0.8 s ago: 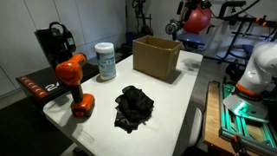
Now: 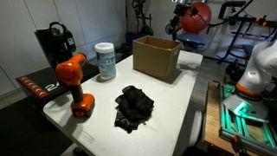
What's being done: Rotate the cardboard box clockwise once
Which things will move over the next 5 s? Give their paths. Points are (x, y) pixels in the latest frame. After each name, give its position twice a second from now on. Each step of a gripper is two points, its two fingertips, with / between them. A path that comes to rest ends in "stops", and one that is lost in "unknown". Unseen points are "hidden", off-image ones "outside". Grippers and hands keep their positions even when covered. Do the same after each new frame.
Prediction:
gripper: (171, 32)/(170, 33) (167, 40)/(164, 40) (166, 41)/(165, 41) (166, 42)/(166, 42) (166, 42)/(166, 42) (166, 39)/(166, 39) (170, 39)/(170, 39) (174, 41)/(174, 41) (175, 39)/(170, 38) (182, 29)/(171, 25) (184, 25)/(173, 23)

